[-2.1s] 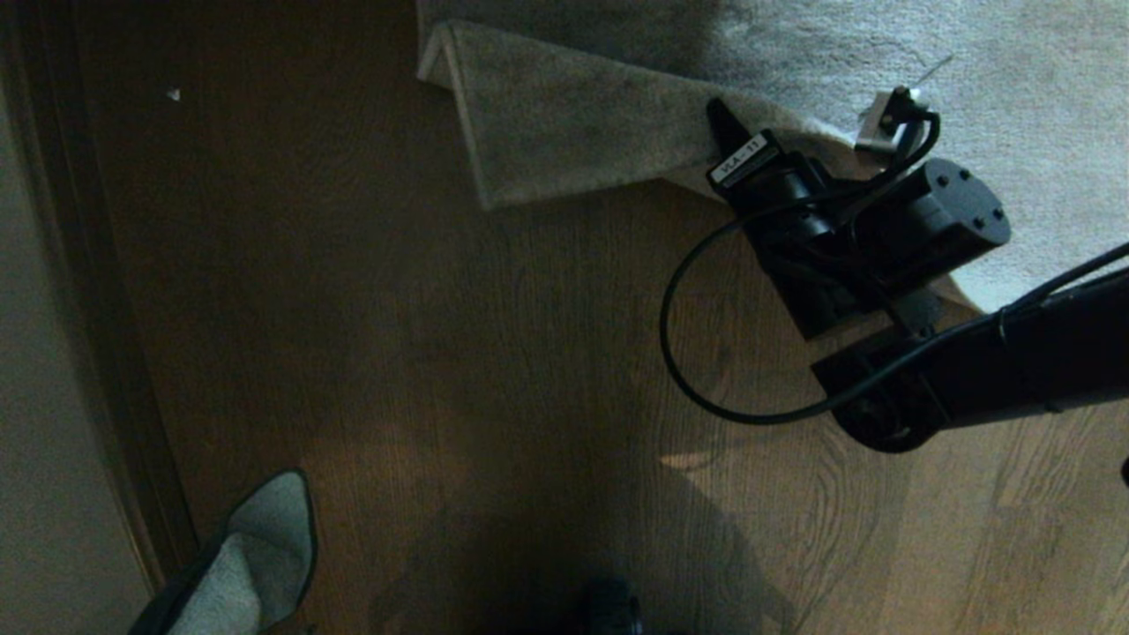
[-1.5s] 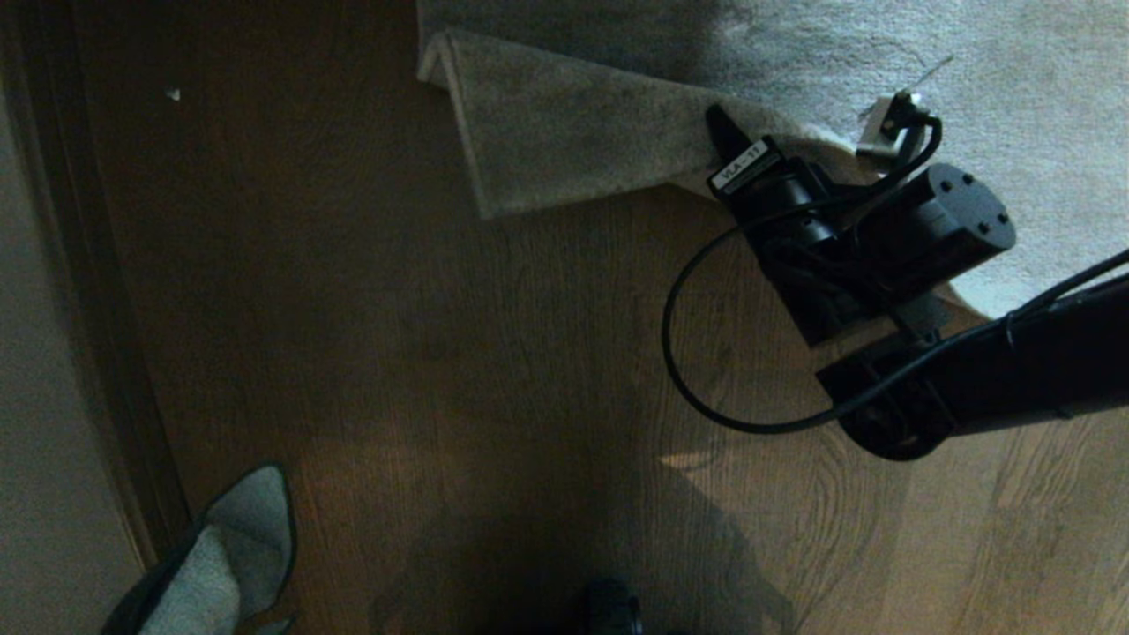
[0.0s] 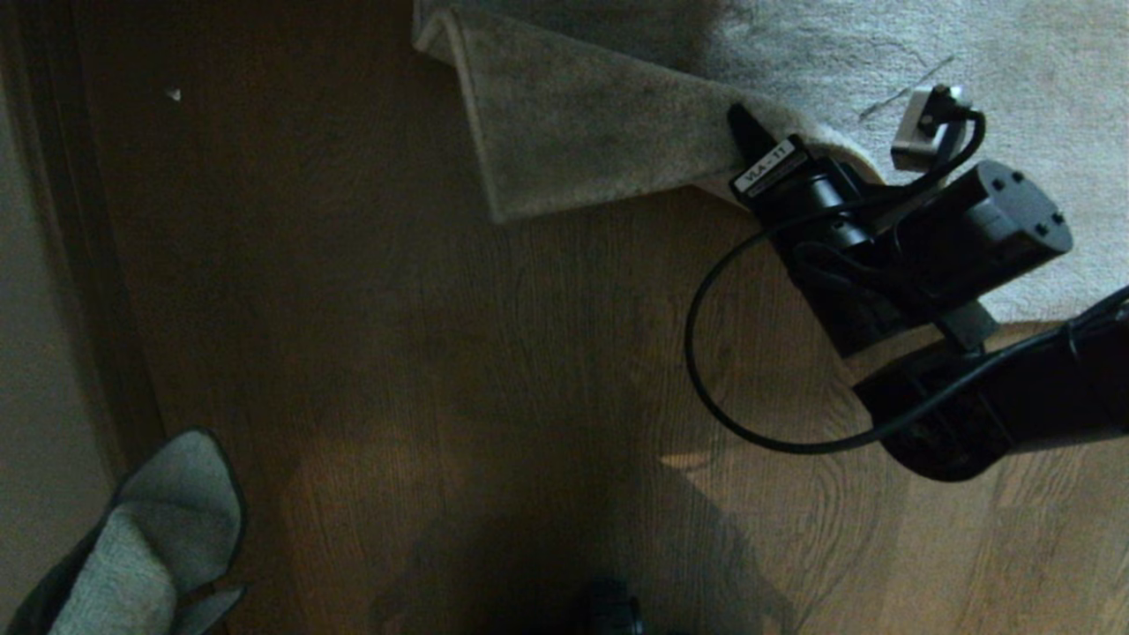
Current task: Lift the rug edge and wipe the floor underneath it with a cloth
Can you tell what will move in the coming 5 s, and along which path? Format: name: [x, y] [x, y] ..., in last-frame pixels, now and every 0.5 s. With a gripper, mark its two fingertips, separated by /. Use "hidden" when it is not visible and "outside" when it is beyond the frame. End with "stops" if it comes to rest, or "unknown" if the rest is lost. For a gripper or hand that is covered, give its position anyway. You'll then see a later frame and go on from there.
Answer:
grey plush rug: [829, 129] [834, 125] [840, 122] [843, 119] [843, 116] [827, 126] [780, 161] stops
robot's right gripper: [728, 120]/[733, 125] [720, 115]/[726, 121] [724, 98]/[731, 107] [718, 71]/[748, 113] [724, 4]/[748, 85] outside/[743, 28] outside/[725, 86] [685, 109]/[699, 203] [656, 225]/[664, 243] [642, 300]/[643, 301] [620, 348]/[621, 349]

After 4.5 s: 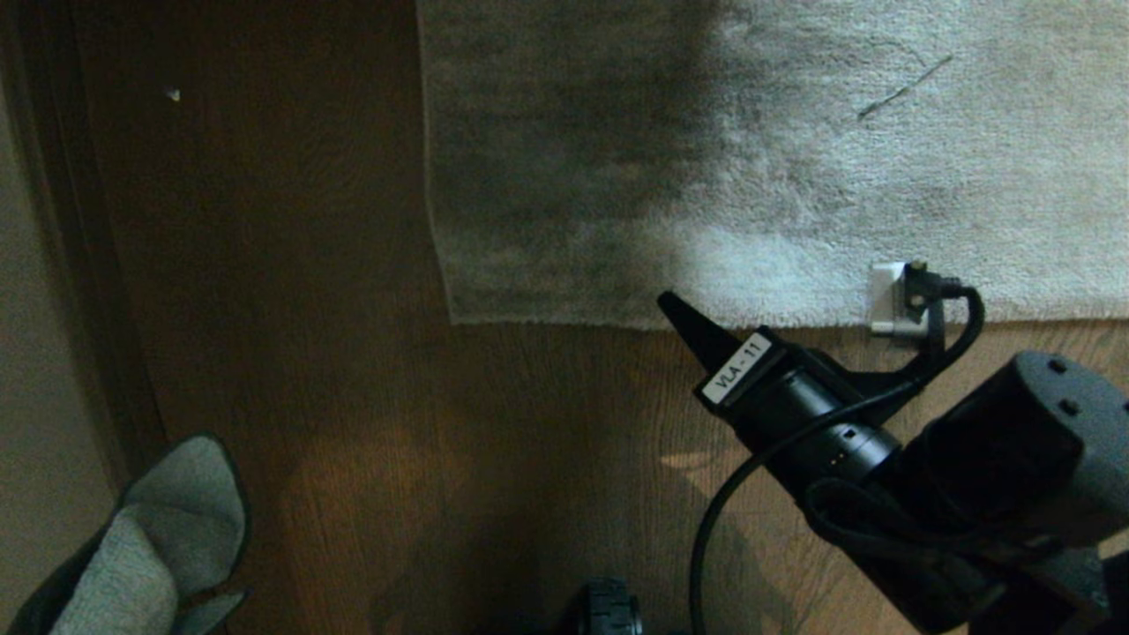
robot's right gripper: [641, 302]/[641, 303] [620, 352]/[621, 353] [680, 345]/[681, 345] [717, 326]/[718, 326] [687, 313]/[688, 314] [687, 298]/[688, 298] [684, 295]/[685, 296] [646, 235]/[647, 236] [613, 244]/[614, 245] [598, 265]/[599, 266] [611, 274]/[613, 274]

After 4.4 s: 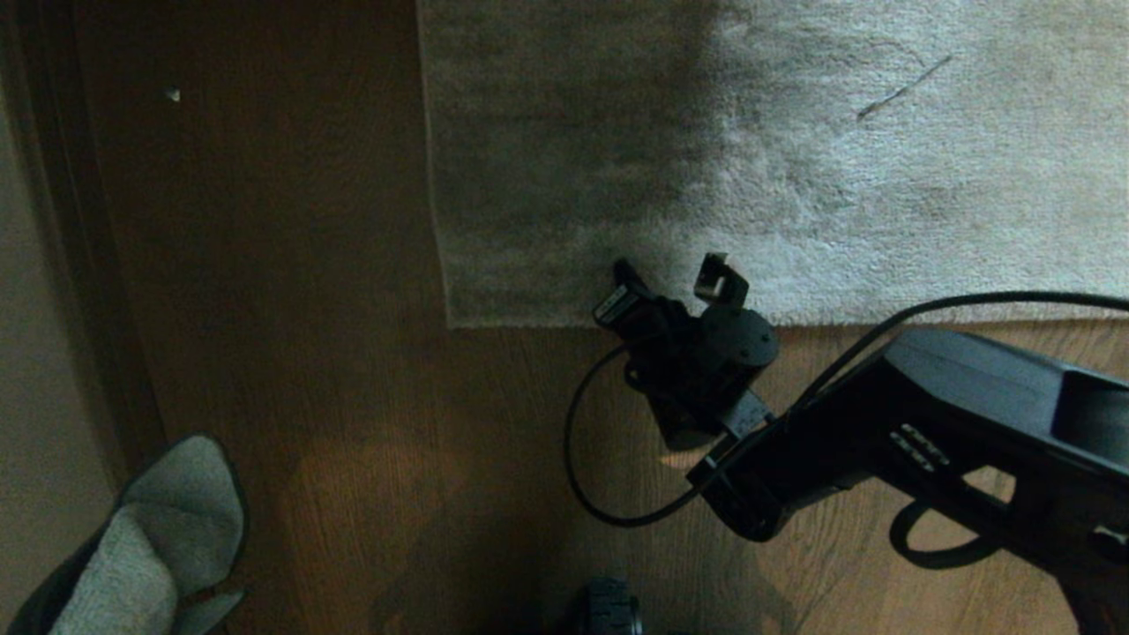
robot's right gripper: [599, 262]/[600, 263] [607, 266]/[608, 266] [625, 322]/[626, 323] [654, 315]/[655, 316] [671, 302]/[672, 303] [663, 295]/[664, 295] [676, 290]/[677, 290] [755, 315]/[756, 315] [989, 367]/[992, 368] outside outside

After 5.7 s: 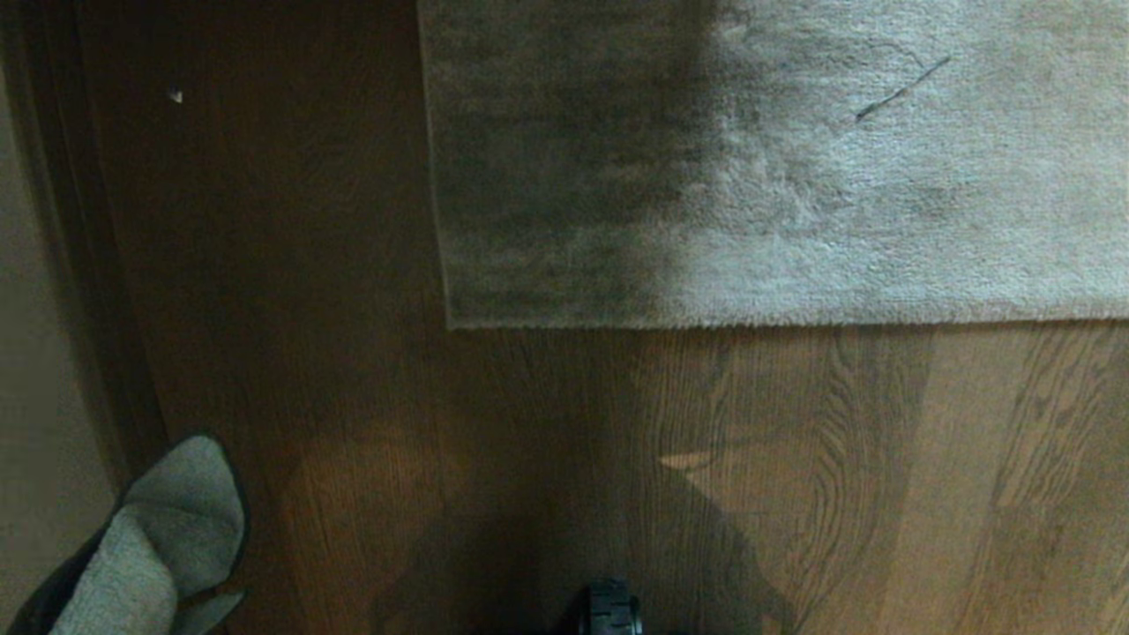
small grey cloth: [145, 552] [145, 552] [145, 552] [145, 552] [145, 552] [142, 551] [109, 533] [82, 497] [111, 463] [163, 431] [199, 363]
robot's left gripper: outside outside outside outside outside outside outside outside outside [99, 473]/[106, 472] [167, 379]/[172, 378]

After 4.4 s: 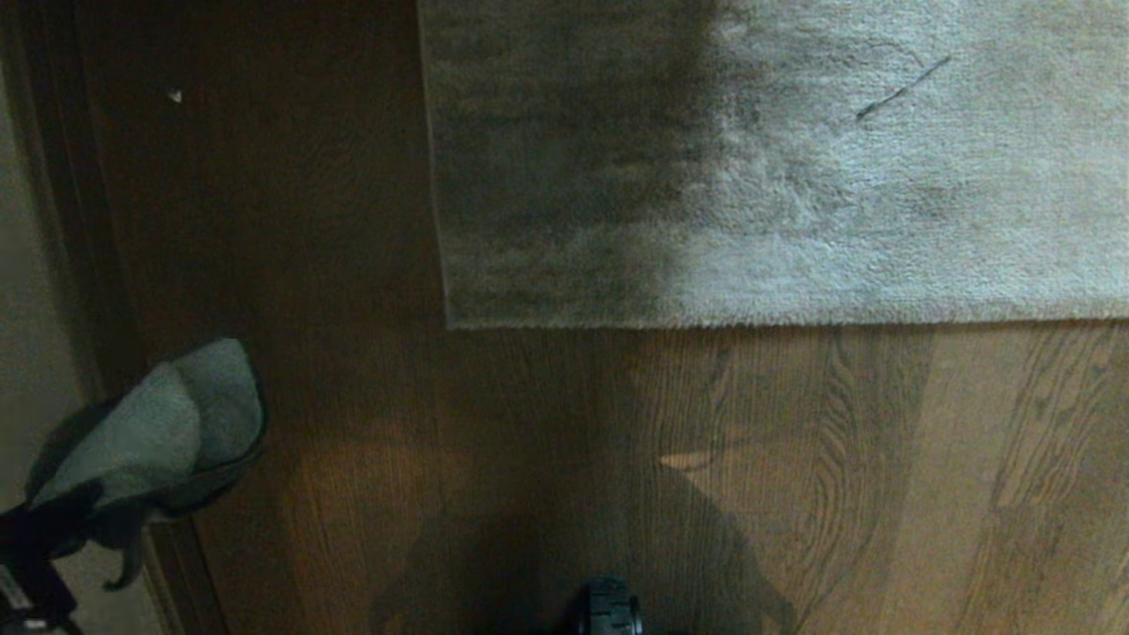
small grey cloth: [155, 444] [192, 376] [224, 326] [241, 327] [247, 331] [249, 339] [259, 343] stops
robot's left gripper: [78, 491]/[85, 490] [161, 394]/[167, 393] [186, 359]/[191, 357] [212, 357]/[216, 356] [209, 375]/[256, 359] [202, 406]/[274, 382] [193, 433]/[277, 406] [161, 433]/[256, 402] [126, 413]/[230, 383] [145, 411]/[198, 397] [139, 448]/[142, 447]

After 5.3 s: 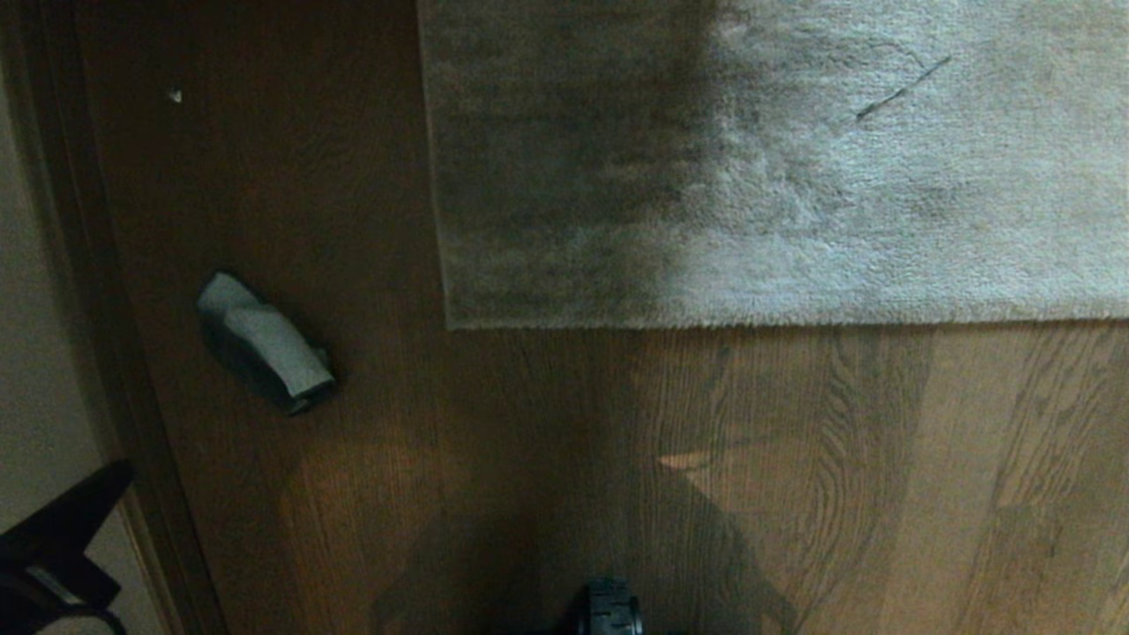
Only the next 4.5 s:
robot's left gripper: [125, 473]/[128, 473] [89, 558]/[92, 557] outside outside outside stops

